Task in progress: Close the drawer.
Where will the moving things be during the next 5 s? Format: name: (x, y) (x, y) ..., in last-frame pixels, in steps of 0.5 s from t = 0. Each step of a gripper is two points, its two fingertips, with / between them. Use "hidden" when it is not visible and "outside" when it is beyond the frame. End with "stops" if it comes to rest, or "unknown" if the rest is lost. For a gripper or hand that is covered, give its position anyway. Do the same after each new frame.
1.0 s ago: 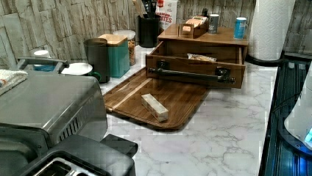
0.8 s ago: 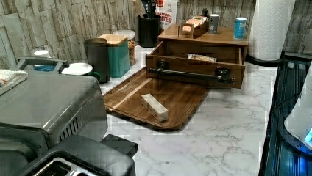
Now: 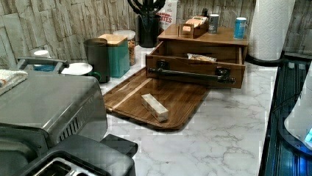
wooden drawer with metal bar handle: (196, 65) (196, 65) (196, 65) (196, 65) (196, 65) (197, 64) (197, 64) (199, 59) (200, 55) (201, 53) (202, 53)
black robot gripper: (148, 33)/(149, 30) (146, 44)/(147, 41) (145, 54)/(147, 53) (151, 72)/(153, 70) (166, 94)/(168, 92) (179, 90)/(181, 88) (193, 86)/(194, 84) (191, 80)/(192, 78) (191, 73)/(192, 71) (189, 64)/(190, 62) (191, 61)/(192, 59)

